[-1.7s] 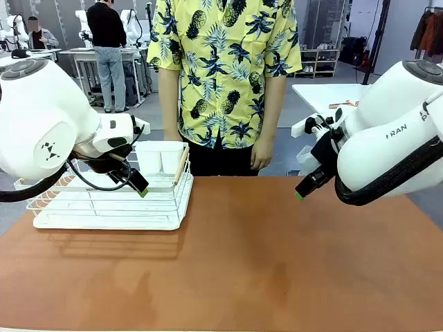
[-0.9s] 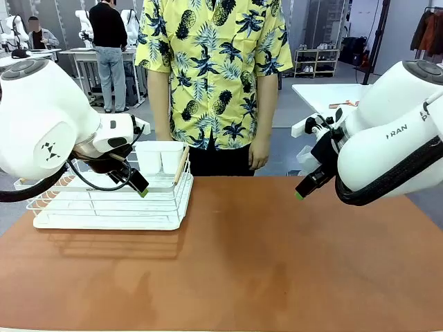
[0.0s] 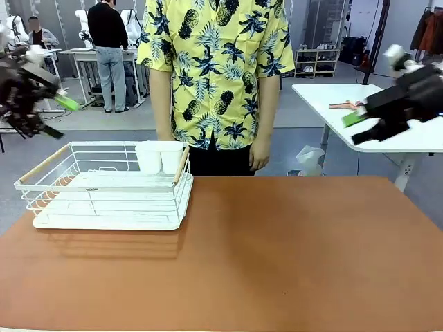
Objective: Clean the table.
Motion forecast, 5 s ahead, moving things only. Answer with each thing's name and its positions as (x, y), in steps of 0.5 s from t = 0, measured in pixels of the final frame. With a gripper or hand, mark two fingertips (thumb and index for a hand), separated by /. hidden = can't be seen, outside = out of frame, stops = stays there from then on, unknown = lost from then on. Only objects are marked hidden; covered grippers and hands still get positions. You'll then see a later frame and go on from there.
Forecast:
pink lint roller: (349, 105) (349, 105) (349, 105) (349, 105) (349, 105) (351, 105) (354, 106) (269, 95) (195, 98) (146, 109) (116, 118)
hand on the left: (173, 158)/(170, 166) (173, 158)/(169, 166) (171, 157)/(168, 165) (171, 157)/(168, 166) (196, 162)/(192, 170) (244, 160)/(240, 167) (259, 150)/(254, 156) (246, 103)/(242, 110) (195, 100)/(194, 108) (146, 108)/(146, 118) (115, 113)/(117, 125)
hand on the right: (251, 165)/(252, 171) (250, 164)/(252, 169) (249, 162)/(251, 167) (249, 149)/(252, 155) (277, 121)/(282, 125) (325, 101)/(330, 104) (341, 104)/(338, 110) (272, 84)/(267, 93) (224, 108)/(228, 117) (251, 145)/(255, 153) (274, 168)/(276, 174)
robot's left gripper: (74, 112)/(61, 139) outside outside outside stops
robot's right gripper: (355, 142)/(348, 124) (416, 173)/(414, 144) outside stops

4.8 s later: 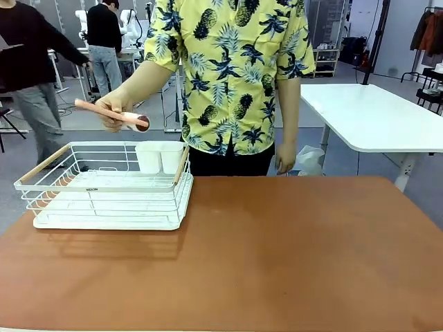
pink lint roller: (119, 117) (111, 119) (103, 122) (96, 123) (89, 121) (88, 122) (84, 125) (82, 125) (80, 124) stops
hand on the left: (118, 112)/(120, 124) (110, 114)/(112, 126) (102, 116)/(104, 128) (95, 117)/(97, 129) (89, 116)/(91, 128) (87, 116)/(90, 129) (84, 118)/(87, 131) (81, 118)/(84, 131) (78, 118)/(81, 131) (73, 117)/(75, 131) (68, 115)/(69, 133)
hand on the right: (277, 167)/(279, 174) (269, 168)/(271, 175) (261, 169)/(263, 175) (254, 170)/(257, 175) (253, 171)/(256, 176) (255, 172)/(257, 176) (255, 172)/(258, 176) (254, 172)/(256, 176) (253, 172)/(255, 176) (250, 171)/(252, 176) (246, 171)/(249, 175)
robot's left gripper: outside outside outside outside (36, 80)/(26, 119) (57, 95)/(45, 131) (71, 109)/(60, 136) (70, 116)/(65, 128) (67, 117)/(64, 124) (60, 118)/(58, 126) (66, 118)/(63, 126)

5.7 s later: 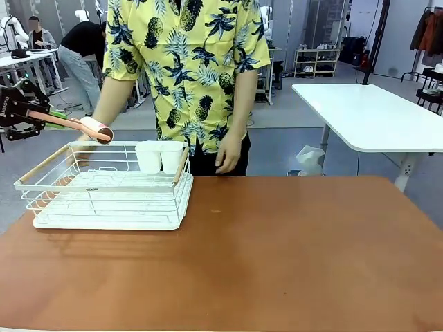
pink lint roller: (78, 126) (78, 126) (78, 126) (78, 126) (78, 126) (79, 128) (77, 133) (83, 147) (90, 158) (95, 165) (101, 182)
white wire dish rack: (108, 186) (110, 184) (156, 165) (219, 144) (253, 137) (225, 132) (211, 126) (214, 123) (224, 124) stops
hand on the left: (88, 158)/(81, 165) (63, 168)/(54, 178) (110, 150)/(104, 164) (166, 130)/(161, 146) (186, 127)/(183, 145) (165, 123)/(163, 141) (155, 117)/(154, 135) (158, 114)/(157, 131) (166, 114)/(165, 130) stops
hand on the right: (217, 165)/(218, 173) (194, 173)/(199, 190) (228, 159)/(230, 179) (280, 139)/(284, 159) (304, 131)/(310, 150) (276, 120)/(279, 139) (262, 110)/(264, 129) (267, 109)/(266, 127) (276, 111)/(274, 128) stops
robot's left gripper: (65, 118)/(62, 126) (65, 118)/(62, 126) (65, 118)/(62, 126) (65, 118)/(62, 126) (65, 118)/(62, 126) (66, 119)/(63, 127) (63, 117)/(58, 122) (81, 140)/(76, 143) (84, 142)/(79, 145) (90, 156)/(85, 158) (96, 171)/(91, 173)

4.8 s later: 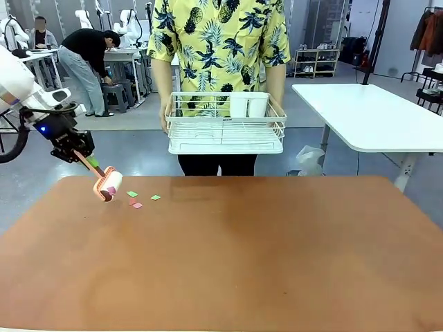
pink lint roller: (101, 178) (103, 186) (114, 188) (140, 189) (163, 184) (152, 157) (61, 102) (30, 130) (31, 127) stops
white wire dish rack: (226, 124) (223, 124) (223, 124) (224, 124) (224, 125) (225, 125) (226, 125) (226, 126) (230, 128) (226, 138) (215, 165)
green paper scrap: (156, 198) (156, 198) (156, 198) (162, 196) (173, 193) hidden hidden hidden hidden hidden hidden
red paper scrap: (132, 201) (132, 201) (132, 201) hidden (174, 193) (159, 163) (68, 111) (37, 138) (38, 134) stops
pink paper scrap: (138, 205) (138, 205) (138, 205) (138, 205) hidden (163, 169) (73, 120) (43, 146) (43, 142) stops
hand on the left: (169, 116)/(167, 132) (166, 114)/(164, 131) (167, 114)/(165, 131) (167, 115)/(166, 132) (168, 116)/(166, 133) (168, 116)/(167, 134) (168, 117)/(167, 135) (168, 118)/(167, 135) (171, 118)/(170, 135) (166, 127)/(163, 142) (150, 152)/(144, 168)
hand on the right: (278, 111)/(277, 129) (275, 111)/(274, 128) (274, 111)/(273, 128) (275, 111)/(273, 128) (275, 111)/(274, 128) (276, 111)/(274, 128) (276, 111)/(275, 128) (278, 113)/(276, 129) (283, 115)/(282, 132) (283, 125)/(284, 142) (283, 151)/(288, 167)
robot's left gripper: (96, 166)/(91, 169) (96, 175)/(92, 178) (103, 178)/(98, 181) (136, 178)/(131, 180) (161, 178)/(156, 180) (146, 138)/(140, 140) (50, 90)/(43, 89) (25, 116)/(18, 116) (26, 110)/(19, 109) stops

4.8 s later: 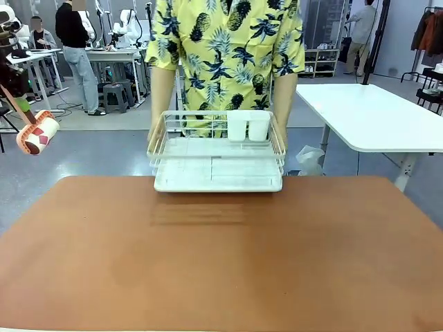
pink lint roller: (31, 124) (31, 124) (39, 122) (47, 119) (55, 116) (65, 135) (74, 153) (79, 170) (79, 182) (78, 194) (77, 202)
white wire dish rack: (217, 152) (213, 183) (213, 185) (213, 187) stops
green paper scrap: hidden hidden hidden hidden (51, 121) (59, 141) (68, 160) (73, 176) (73, 187) (73, 195) (72, 194)
green paper scrap: hidden hidden hidden hidden (62, 130) (70, 148) (79, 165) (84, 180) (83, 190) (84, 198) (90, 196)
red paper scrap: (38, 131) (38, 131) hidden hidden hidden hidden hidden hidden hidden hidden (84, 190)
hand on the left: (156, 138)/(150, 154) (142, 173)/(134, 189) (160, 169)/(153, 183) (178, 166)/(173, 177) (196, 163)/(193, 172) (188, 160)/(185, 168) (179, 157)/(177, 165) (176, 155)/(173, 163) (179, 154)/(176, 162) stops
hand on the right: (280, 138)/(283, 154) (287, 171)/(294, 188) (279, 167)/(284, 181) (272, 163)/(275, 174) (264, 159)/(265, 167) (258, 158)/(260, 166) (253, 156)/(254, 165) stops
robot's left gripper: (26, 110)/(19, 109) (26, 110)/(19, 109) (26, 110)/(19, 109) (29, 109)/(22, 110) (50, 104)/(43, 107) (63, 126)/(60, 131) (70, 147)/(68, 153) (73, 164)/(70, 169) (75, 171)/(65, 187) (69, 179)/(56, 195) (59, 172)/(38, 192)

